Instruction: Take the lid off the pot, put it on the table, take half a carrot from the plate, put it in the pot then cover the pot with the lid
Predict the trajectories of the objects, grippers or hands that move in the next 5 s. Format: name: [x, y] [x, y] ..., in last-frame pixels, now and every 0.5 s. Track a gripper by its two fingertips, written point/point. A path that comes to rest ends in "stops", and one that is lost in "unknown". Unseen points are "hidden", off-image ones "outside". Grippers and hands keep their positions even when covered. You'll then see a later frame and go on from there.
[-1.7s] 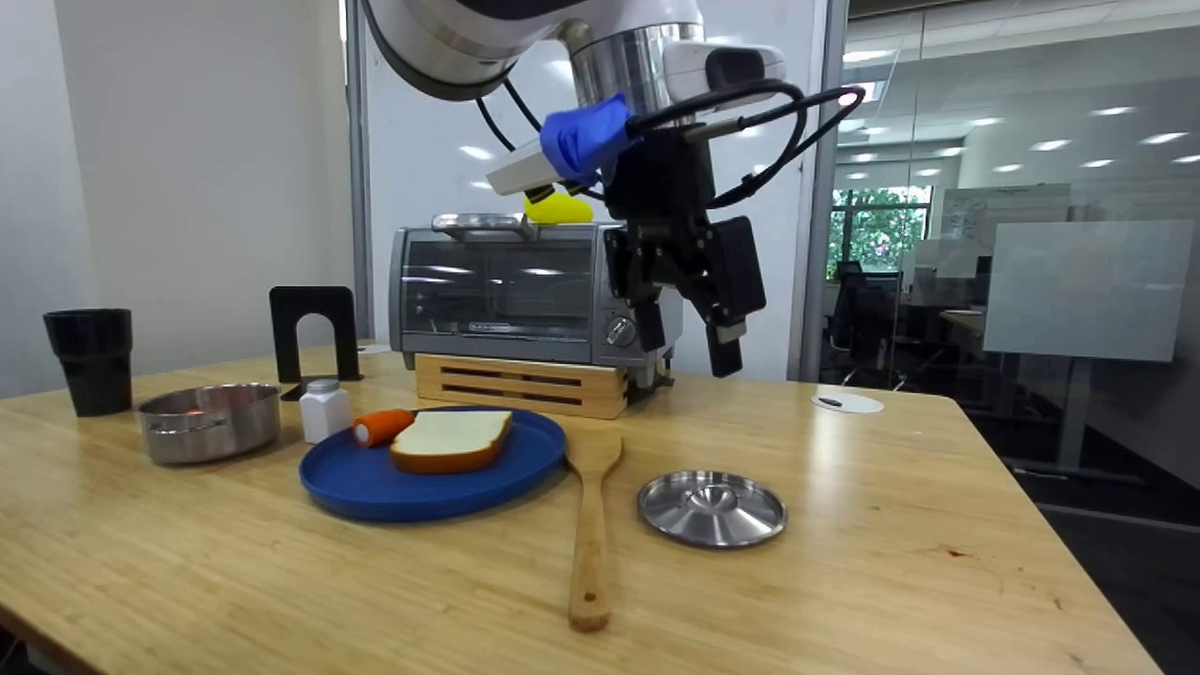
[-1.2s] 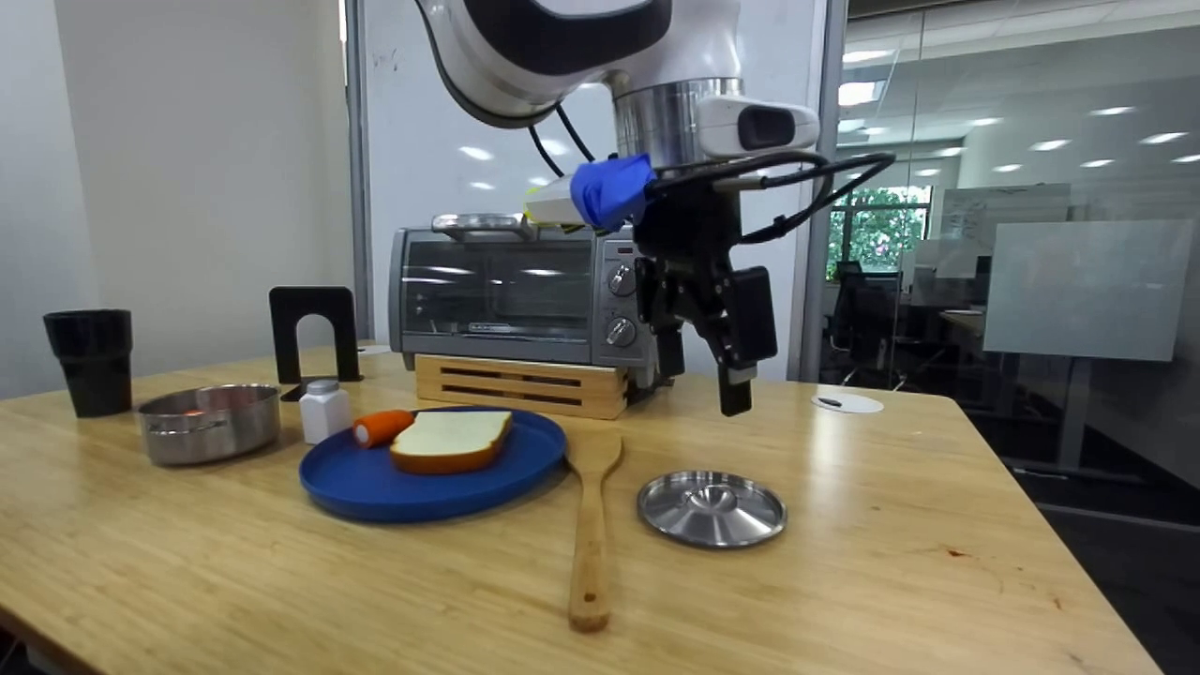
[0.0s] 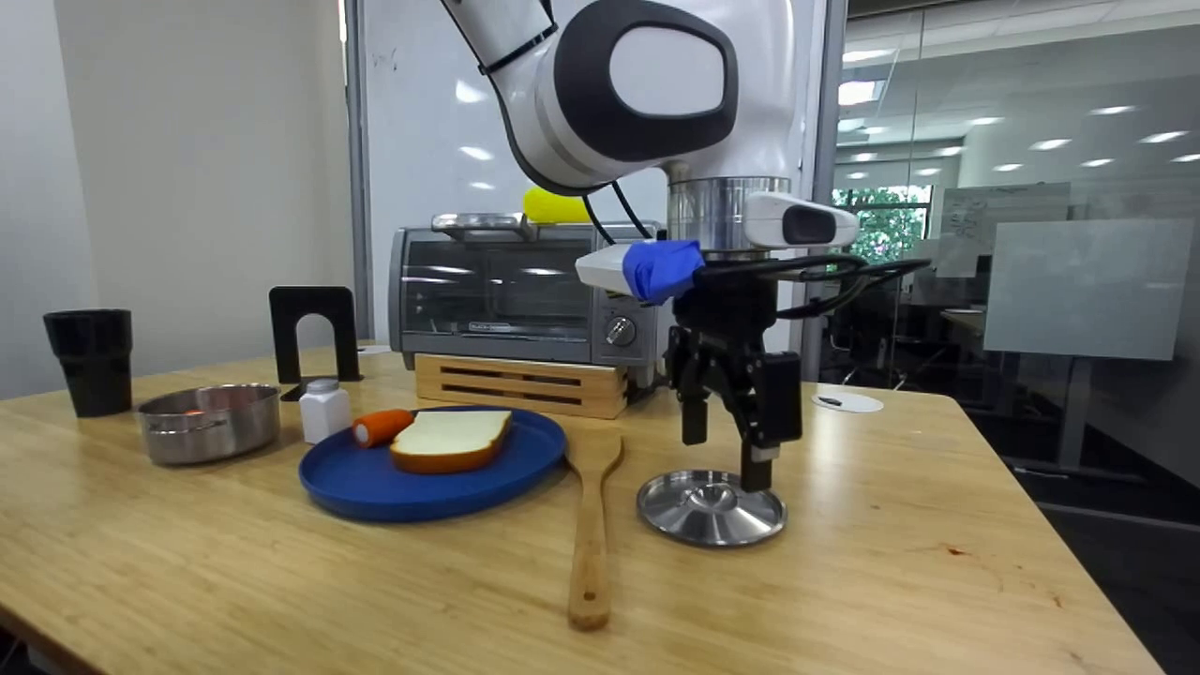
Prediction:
silver pot lid: [711, 508] [711, 508] [712, 508] [714, 508] [711, 498] [682, 417] [626, 328] [552, 313] [493, 323] [475, 330] [471, 332]
gripper: [757, 490]/[697, 448] [756, 501]/[695, 458] [736, 502]/[701, 476] [720, 492]/[717, 490] [720, 487]/[718, 486] [692, 404]/[690, 404] [631, 302]/[629, 302] [553, 299]/[551, 299] [492, 310]/[490, 311] [476, 319]/[474, 319] [476, 319]/[474, 319]

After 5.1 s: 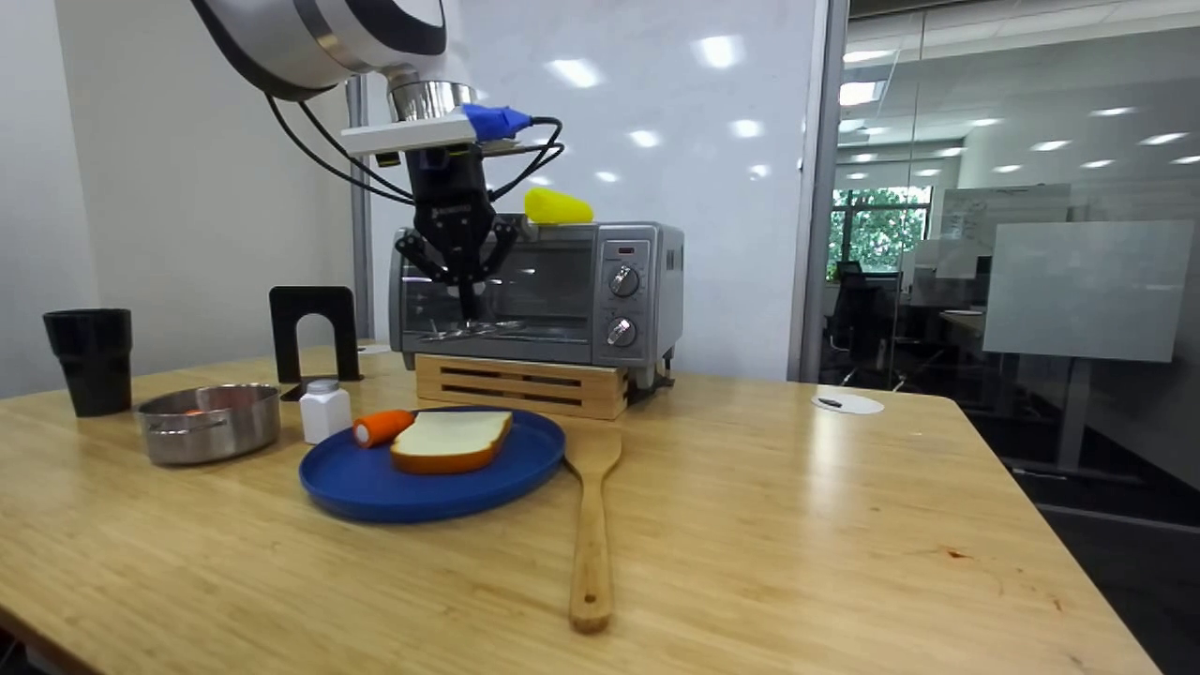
silver pot lid: [471, 332] [414, 306] [309, 300] [238, 327] [218, 344] [214, 351] [212, 351] [208, 353] [196, 355] [176, 356] [182, 358]
gripper: [475, 318]/[473, 318] [419, 295]/[417, 296] [314, 289]/[311, 289] [238, 317]/[235, 317] [221, 334]/[218, 334] [222, 339]/[219, 339] [222, 339]/[219, 339] [222, 340]/[219, 340] [193, 350]/[190, 350] [185, 344]/[182, 344] [187, 341]/[184, 341]

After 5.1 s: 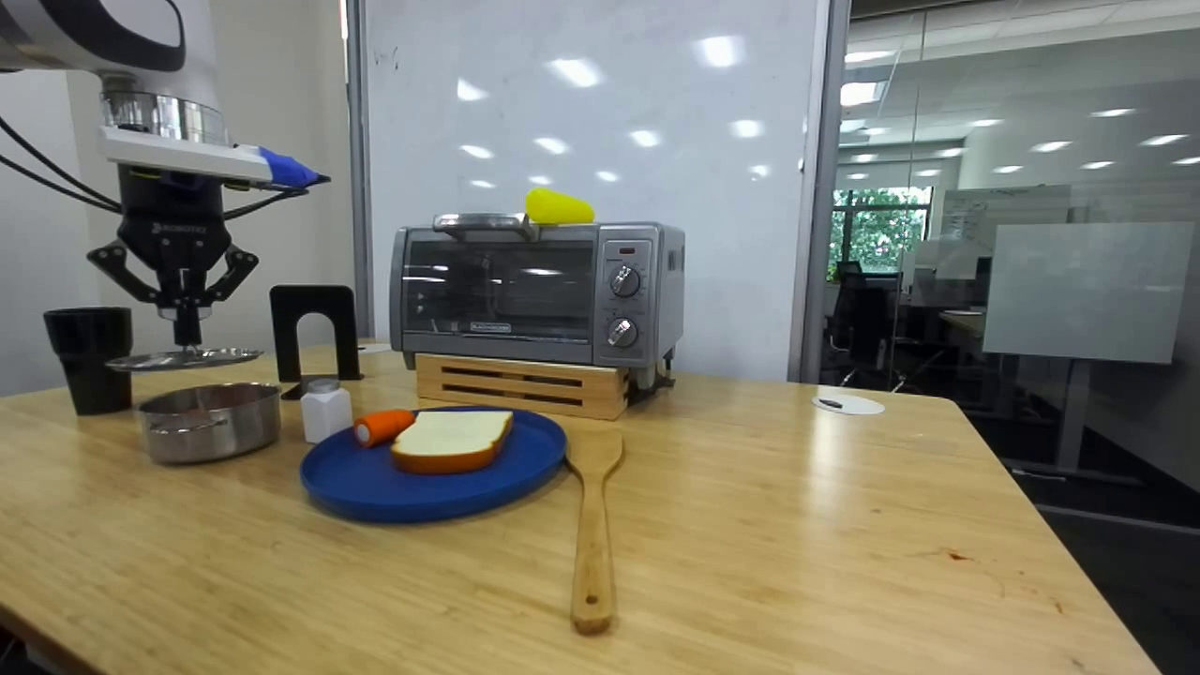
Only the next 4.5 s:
silver pot lid: [184, 358] [202, 367] [208, 382] [203, 392] stops
gripper: [193, 343]/[190, 344] [214, 350]/[211, 351] [216, 366]/[213, 366] [211, 379]/[208, 379] [207, 381]/[204, 382] [209, 381]/[206, 381] [231, 373]/[179, 380] [242, 313]/[140, 321] [293, 239]/[193, 248] [314, 197]/[217, 205]

